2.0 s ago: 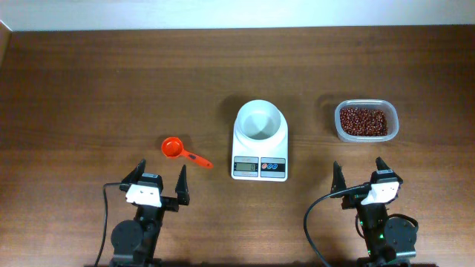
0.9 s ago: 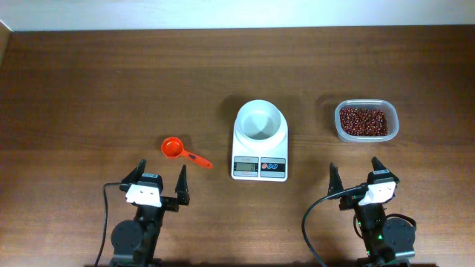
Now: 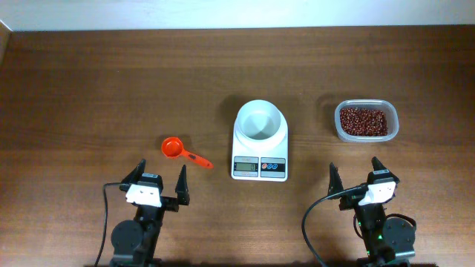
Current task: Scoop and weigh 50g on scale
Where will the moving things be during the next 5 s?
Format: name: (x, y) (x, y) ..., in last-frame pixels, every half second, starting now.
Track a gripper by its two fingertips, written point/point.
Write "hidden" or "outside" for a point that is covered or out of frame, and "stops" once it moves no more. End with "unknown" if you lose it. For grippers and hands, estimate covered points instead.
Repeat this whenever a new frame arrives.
orange measuring scoop: (183, 152) (183, 152) (183, 152) (183, 152) (183, 152) (183, 152) (183, 152) (183, 152) (183, 152) (188, 165) (192, 179)
robot's left gripper: (143, 161)/(182, 166) (142, 165)/(181, 170) (142, 164)/(181, 169) (136, 162)/(177, 166) (134, 156)/(176, 158) (154, 155)/(191, 157) (176, 157)/(208, 160) (147, 173)/(165, 154) (161, 160)/(167, 153) (158, 163)/(158, 163) (167, 184)/(167, 184)

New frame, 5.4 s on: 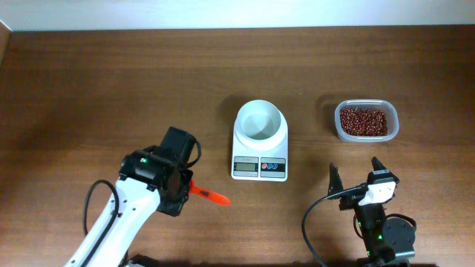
orange measuring scoop: (196, 189) (177, 187) (180, 188) (189, 189) (198, 194) (201, 196) (203, 197) (208, 201) (207, 203) (207, 205) (187, 202)
robot's left gripper: (177, 195)/(177, 195) (163, 198)/(163, 198) (151, 190)/(151, 190) (169, 197)/(169, 197) (183, 203)/(183, 203) (183, 203)/(183, 203) (184, 204)/(184, 204) (191, 207)/(191, 207) (195, 210)/(195, 210) (186, 211)/(186, 211) (167, 211)/(167, 211)

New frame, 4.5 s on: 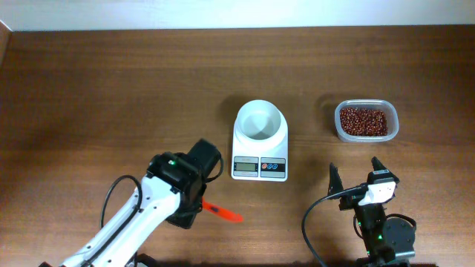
orange measuring scoop: (207, 205) (187, 202) (203, 185) (207, 182) (208, 178) (208, 175) (208, 173) (207, 176) (208, 170) (216, 163) (220, 164)
robot's left gripper: (186, 211)/(186, 211) (167, 211)/(167, 211) (184, 189)/(184, 189) (187, 186)/(187, 186) (190, 174)/(190, 174) (190, 174)/(190, 174) (188, 176)/(188, 176) (186, 180)/(186, 180) (186, 179)/(186, 179) (199, 170)/(199, 170) (203, 172)/(203, 172)
robot's right gripper: (333, 164)/(371, 159) (333, 164)/(371, 159) (333, 164)/(371, 159) (333, 164)/(371, 159) (333, 164)/(371, 159) (333, 164)/(371, 159) (332, 165)/(371, 159) (333, 165)/(371, 160) (301, 191)/(310, 180) (284, 192)/(286, 196) (263, 186)/(267, 188)

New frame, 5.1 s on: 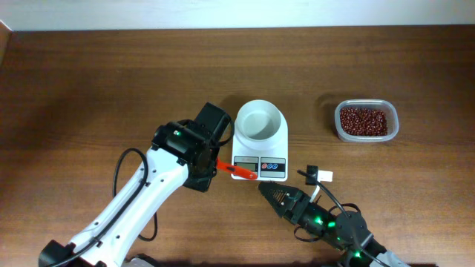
orange measuring scoop: (221, 164) (226, 167) (240, 178) (240, 180) (242, 182) (247, 179) (258, 169) (275, 155) (327, 140) (393, 150) (389, 165)
robot's left gripper: (203, 172)/(203, 172) (208, 174)/(208, 174) (222, 180)/(222, 180) (220, 184)/(220, 184) (225, 185)/(225, 185) (224, 185)/(224, 185) (195, 203)/(216, 169) (164, 205)/(178, 164) (166, 201)/(180, 160) stops
robot's right gripper: (261, 185)/(265, 186) (258, 183)/(262, 185) (248, 183)/(252, 185) (248, 183)/(252, 184) (248, 185)/(251, 185) (249, 186)/(249, 186) (253, 185)/(253, 185) (285, 161)/(285, 161) (337, 150)/(337, 150) (395, 165)/(395, 165) (391, 178)/(391, 178)

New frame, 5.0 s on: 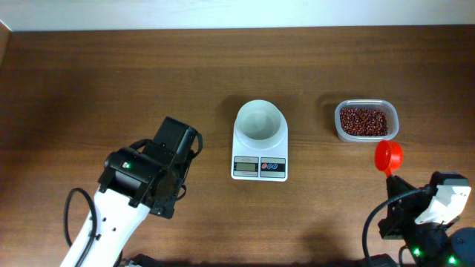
orange measuring scoop: (389, 165) (370, 171) (393, 168) (401, 146) (422, 141) (403, 130) (393, 127) (393, 146) (393, 155) stops
robot's left gripper: (166, 201)/(180, 160) (166, 201)/(180, 160) (166, 201)/(180, 160) (166, 201)/(180, 160) (166, 201)/(180, 160) (166, 201)/(180, 160) (166, 201)/(179, 160) (217, 161)/(217, 161) (256, 162)/(256, 162) (262, 162)/(262, 162) (261, 165)/(261, 165)
robot's right gripper: (391, 178)/(391, 178) (375, 183)/(376, 183) (394, 180)/(394, 180) (398, 149)/(398, 149) (416, 148)/(416, 148) (398, 132)/(398, 132) (381, 120)/(381, 120) (386, 147)/(386, 147) (389, 159)/(389, 159) stops

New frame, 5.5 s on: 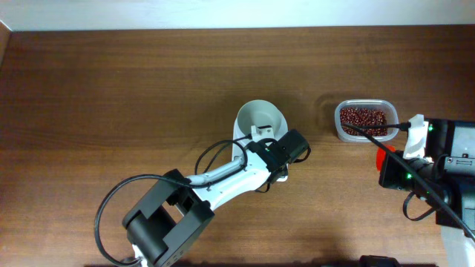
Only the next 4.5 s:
orange measuring scoop: (392, 159) (392, 160) (392, 161) (388, 154) (382, 142) (381, 147) (382, 148) (384, 140) (382, 121) (383, 123)
robot's left gripper: (260, 162)/(260, 162) (263, 167)/(263, 167) (260, 158)/(260, 158) (210, 154)/(236, 166) (189, 148)/(213, 183) stops
robot's right gripper: (388, 163)/(388, 163) (388, 163)/(388, 163) (388, 165)/(388, 165) (387, 154)/(388, 154) (381, 144)/(382, 144) (380, 149)/(380, 149) (381, 150)/(382, 150) (383, 149)/(383, 149) (378, 113)/(378, 113) (380, 124)/(381, 124)

